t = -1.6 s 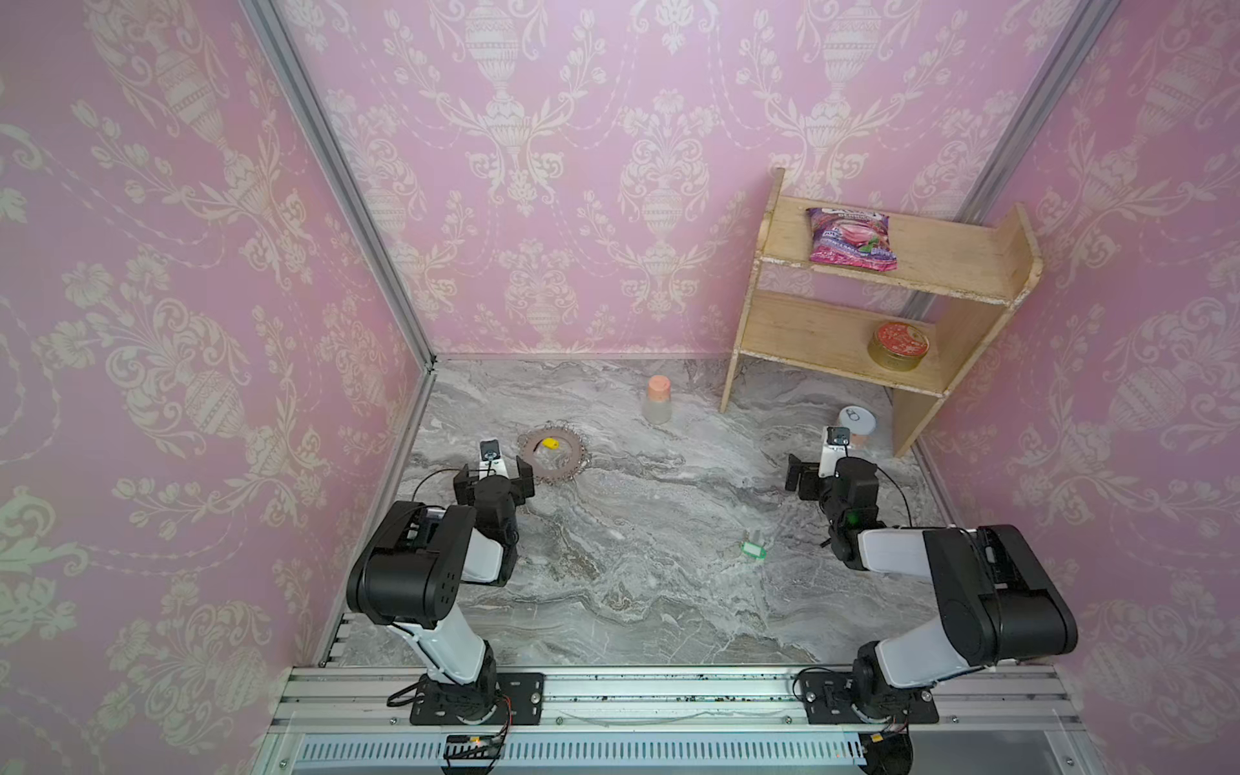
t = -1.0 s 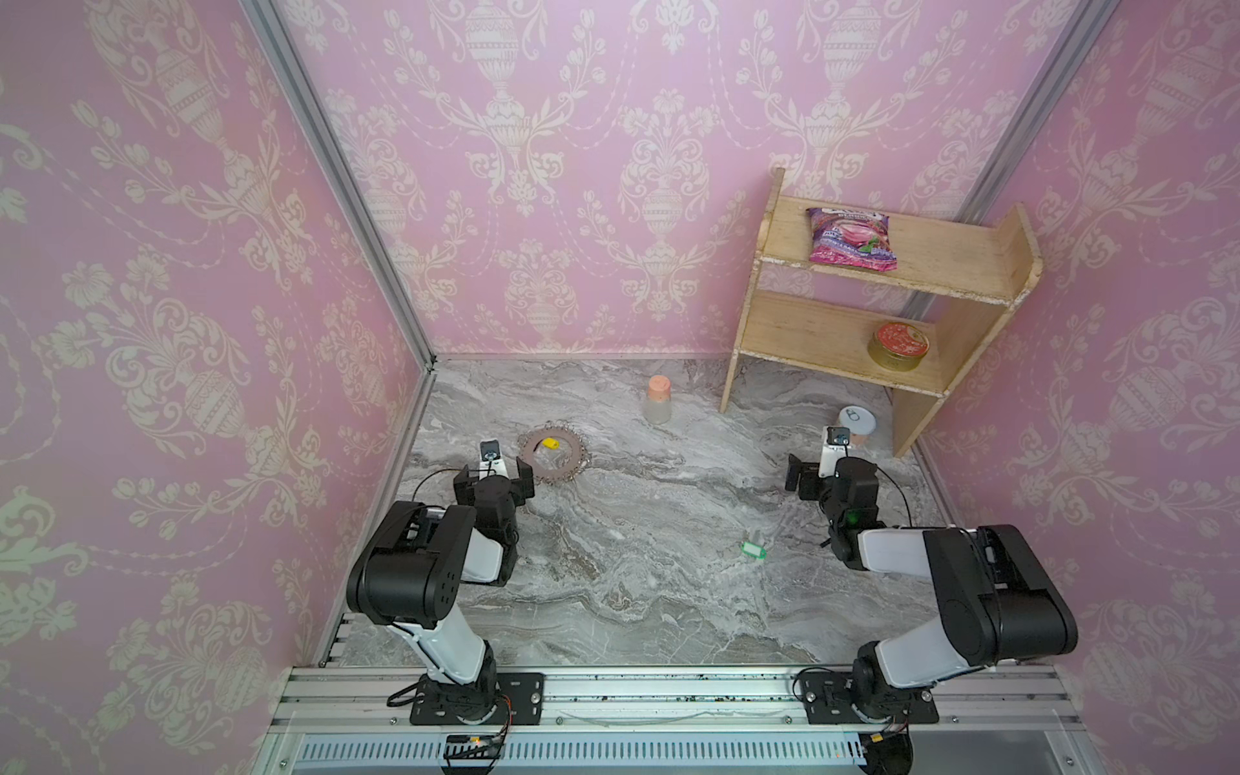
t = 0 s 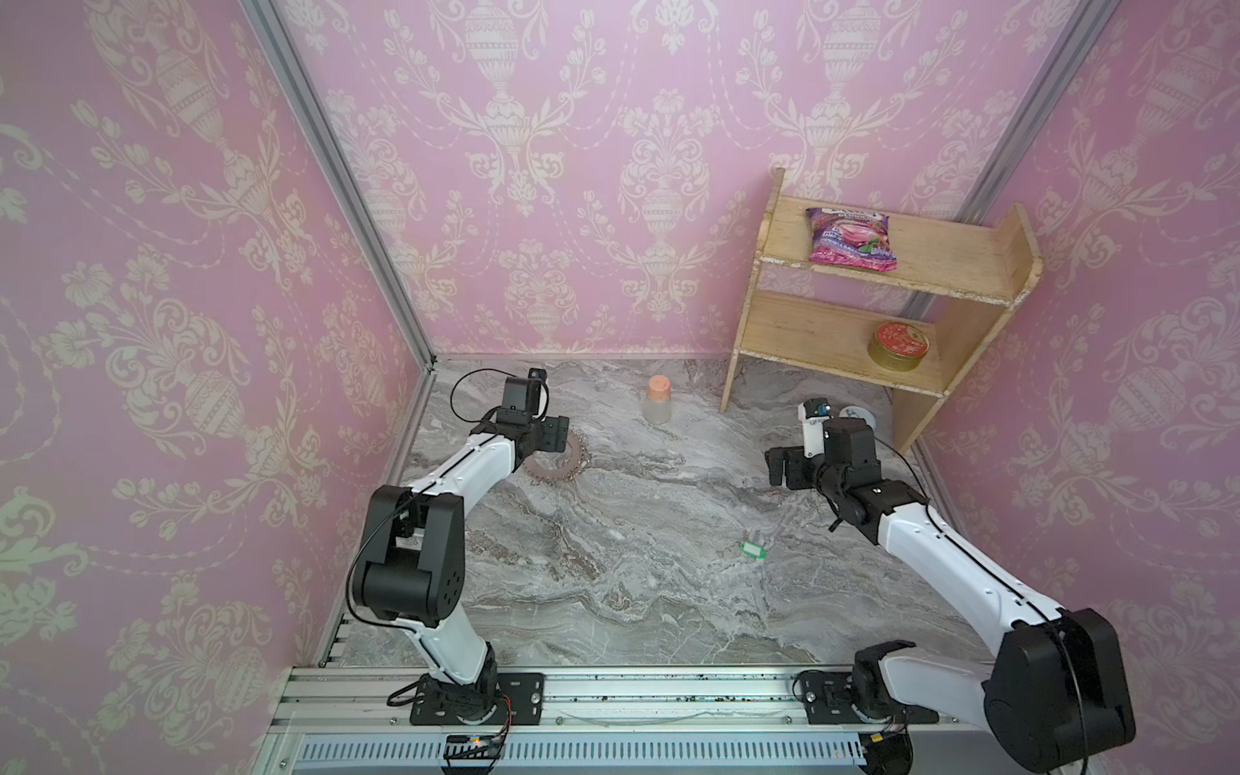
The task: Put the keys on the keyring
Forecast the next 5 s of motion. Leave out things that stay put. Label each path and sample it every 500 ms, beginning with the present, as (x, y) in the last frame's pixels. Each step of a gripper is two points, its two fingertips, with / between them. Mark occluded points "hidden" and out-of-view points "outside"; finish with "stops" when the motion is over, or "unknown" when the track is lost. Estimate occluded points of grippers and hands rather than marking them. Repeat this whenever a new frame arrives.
large metal keyring with yellow tag: (552, 453) (553, 454) (556, 461) (566, 488) hidden hidden (579, 546) (579, 546) (579, 546) (609, 527) (639, 508)
robot's left gripper: (519, 423)/(560, 428) (537, 441)/(571, 446) (547, 465)/(581, 467) (566, 508)/(599, 505) (587, 509)/(618, 508) (579, 542)/(601, 541) (582, 537)/(598, 537) (582, 540)/(593, 540) (586, 540)/(589, 540) (591, 525)/(591, 525) (625, 478)/(625, 478)
robot's right gripper: (767, 453)/(814, 450) (763, 462)/(809, 456) (762, 458)/(809, 453) (765, 457)/(813, 451) (764, 458)/(812, 453) (761, 460)/(808, 453) (758, 461)/(804, 454) (758, 461)/(804, 454) (758, 460)/(805, 454) (759, 460)/(806, 453) (739, 463)/(781, 448)

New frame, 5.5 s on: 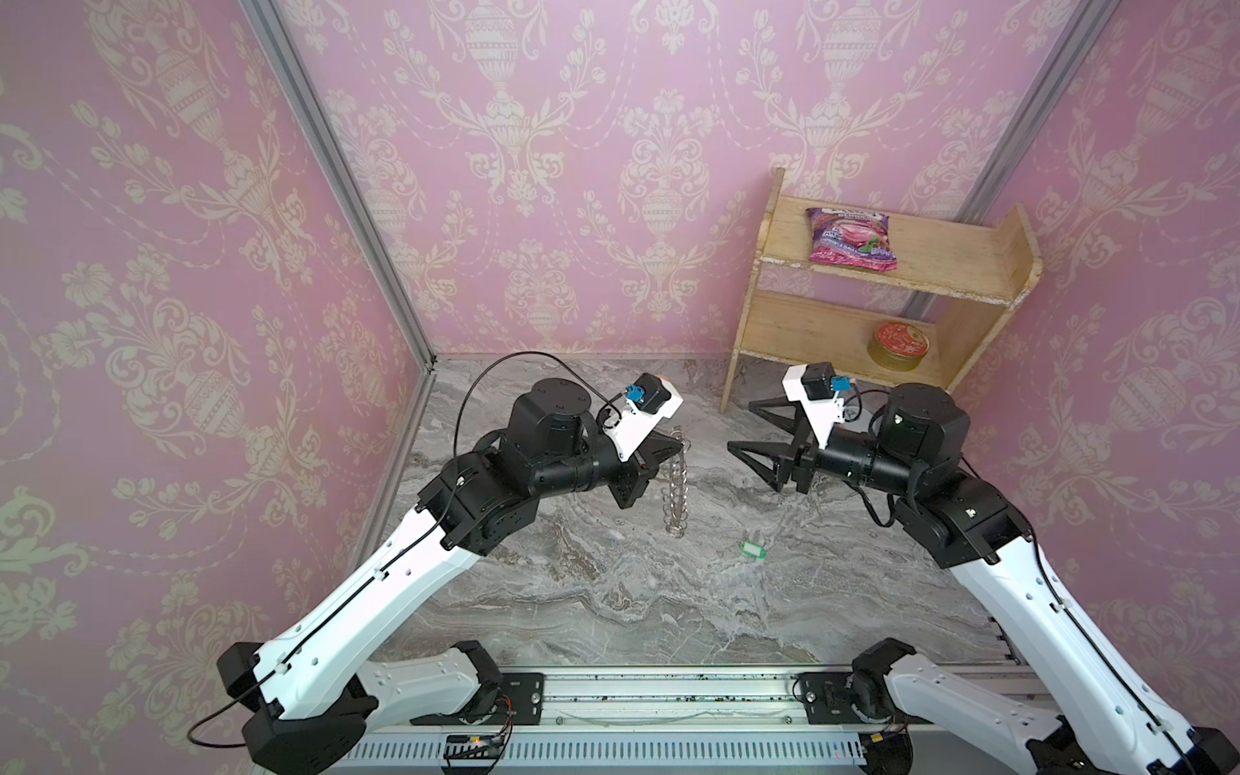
large metal keyring with yellow tag: (674, 482) (711, 465) (727, 489) (715, 482) (723, 494) (728, 500) (732, 496) (719, 482) (721, 491) stops
robot's left gripper: (680, 447)/(680, 447) (715, 435)/(715, 435) (720, 442)/(720, 442) (722, 449)/(723, 450) (726, 449)/(726, 449) (731, 450)/(731, 450) (732, 447)/(732, 447) (730, 439)/(733, 449) (700, 431)/(709, 458) (719, 449)/(723, 462) (728, 451)/(729, 456)
robot's right gripper: (729, 445)/(748, 409) (738, 460)/(739, 440) (742, 456)/(742, 444) (742, 452)/(742, 441) (741, 458)/(740, 447) (739, 456)/(738, 446) (738, 453)/(738, 450) (740, 451)/(740, 451) (743, 459)/(743, 459) stops

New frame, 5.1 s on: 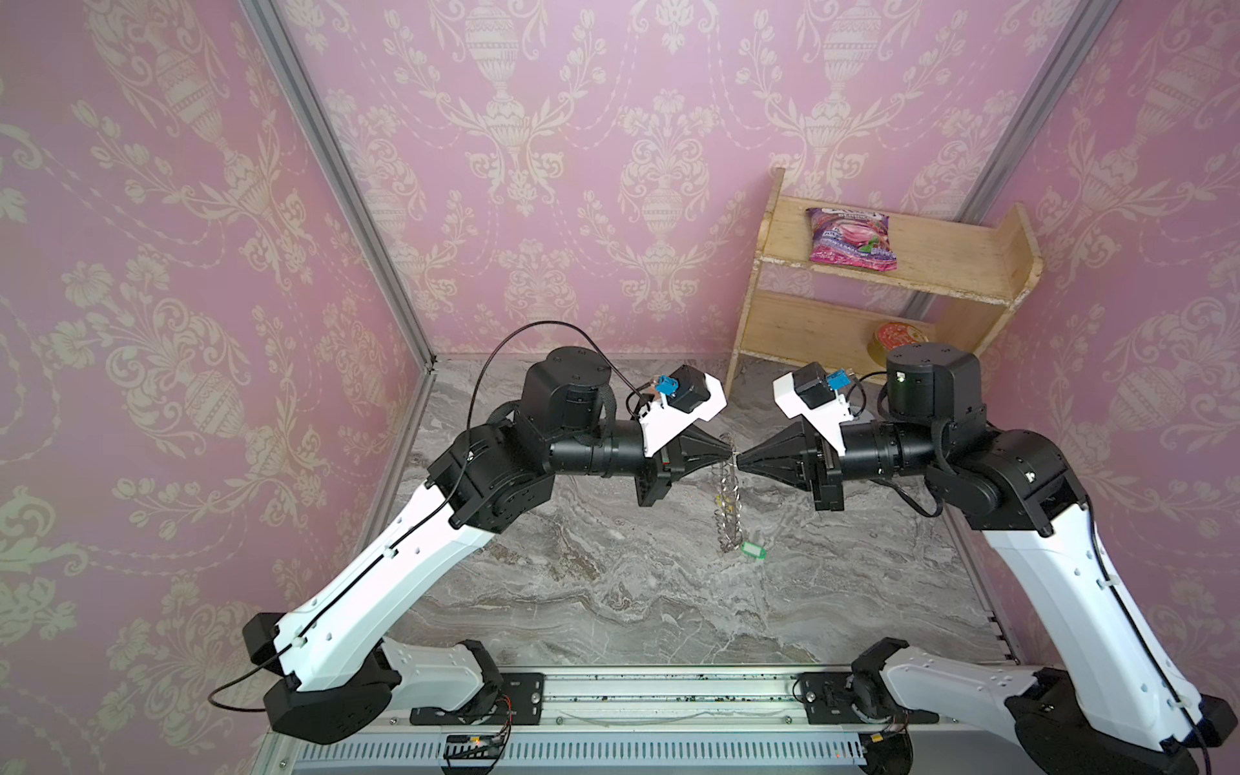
robot's right gripper: (738, 463)/(738, 463) (738, 462)/(738, 462) (738, 462)/(738, 462) (738, 458)/(738, 458) (738, 458)/(738, 458) (738, 458)/(738, 458) (738, 459)/(738, 459) (738, 459)/(738, 459) (738, 459)/(738, 459) (738, 458)/(738, 458) (750, 479)/(754, 435)

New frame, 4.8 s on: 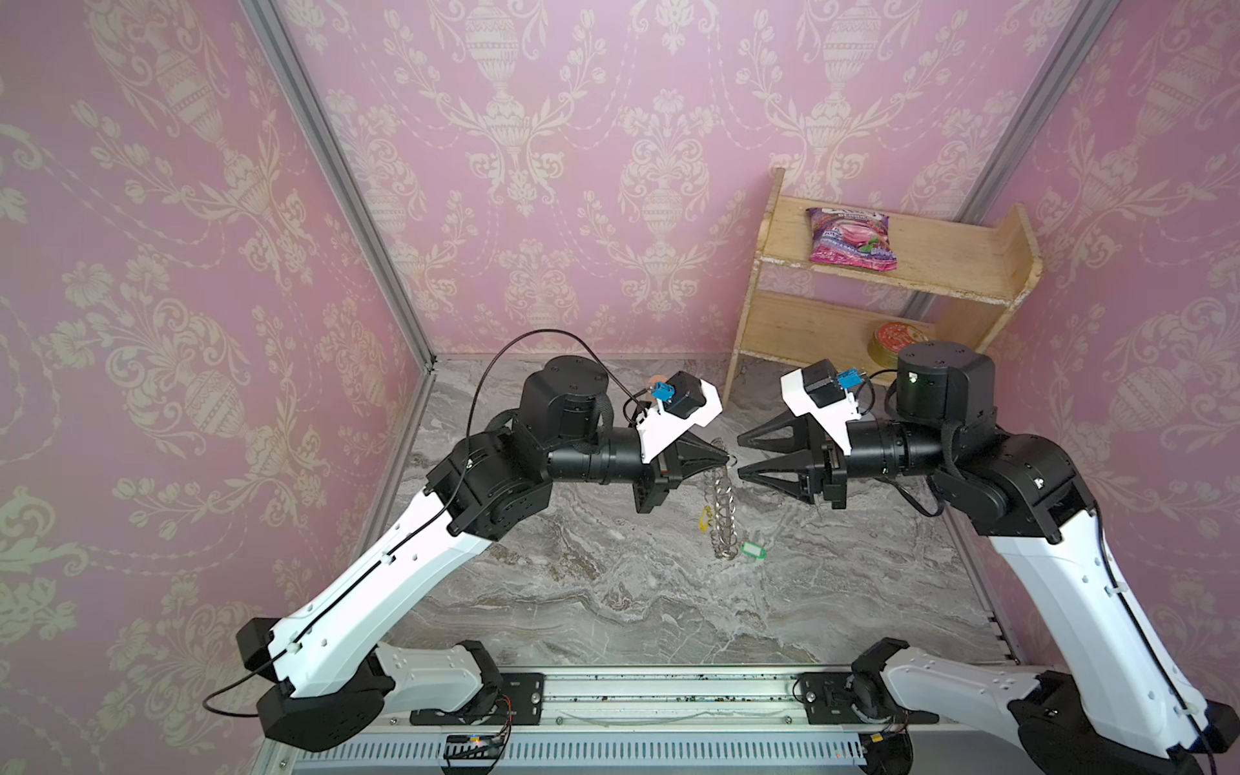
large metal keyring with yellow tag: (721, 504) (707, 502) (687, 508) (676, 514) (676, 518) (672, 521) (661, 519) (656, 520) (659, 518) (673, 510) (686, 506)
key with green tag: (754, 546) (754, 546) (754, 546) (754, 546) (754, 546) (754, 546) (754, 546) (756, 545) (739, 513) (733, 494) (754, 492)
robot's left gripper: (725, 458)/(725, 459) (707, 449)/(707, 450) (685, 463)/(685, 463) (682, 479)/(682, 479) (676, 488)/(676, 488) (671, 486)/(671, 487) (666, 486)/(666, 487) (662, 485)/(662, 485) (660, 484)/(660, 485) (670, 471)/(670, 471) (689, 460)/(689, 460)
robot's right gripper: (739, 471)/(739, 443) (750, 480)/(761, 440) (737, 489)/(759, 473) (746, 510)/(776, 509) (744, 526)/(768, 530) (740, 526)/(755, 533) (735, 537)/(747, 542) (745, 540)/(746, 541) (743, 509)/(743, 509) (730, 489)/(730, 489) (757, 483)/(757, 483)

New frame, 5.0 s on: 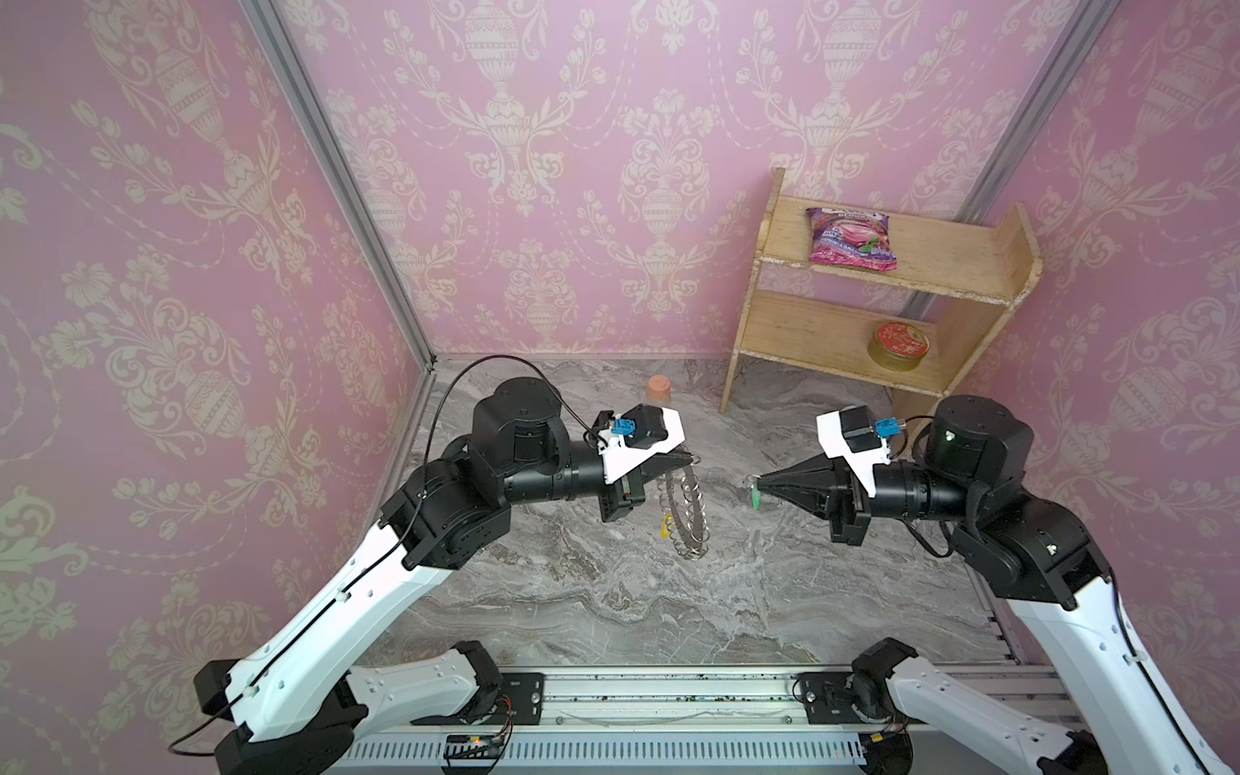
large metal keyring with yellow tag: (686, 506) (726, 531) (723, 513) (729, 513) (727, 523) (733, 526) stops
key with green tag: (754, 492) (766, 504) (783, 517) (767, 508) (758, 506) (758, 509) (753, 511) (752, 514) stops
robot's left gripper: (689, 460)/(689, 460) (728, 494)/(728, 494) (734, 494)/(734, 494) stops
robot's right gripper: (757, 483)/(757, 483) (773, 497)/(773, 497) (789, 506)/(789, 506) (765, 497)/(765, 497) (765, 496)/(765, 496) (764, 498)/(764, 498) (759, 500)/(759, 500) (757, 506)/(757, 506) stops

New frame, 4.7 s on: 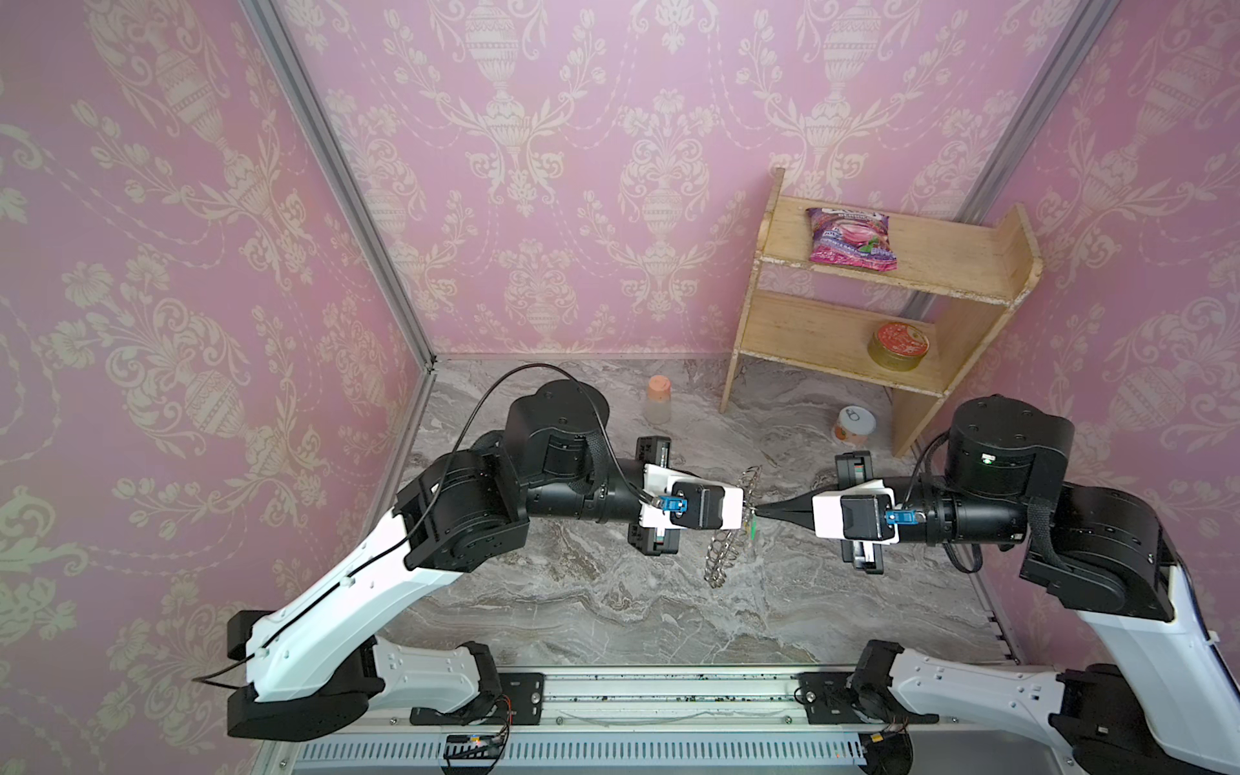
robot's right gripper: (755, 512)/(755, 512) (752, 512)/(752, 512) (750, 512)/(750, 512) (750, 511)/(750, 511) (751, 516)/(750, 509) (764, 539)/(763, 510) (766, 499)/(767, 491) (759, 489)/(760, 481) (753, 487)/(754, 477) (769, 486)/(771, 472) (759, 494)/(761, 475)

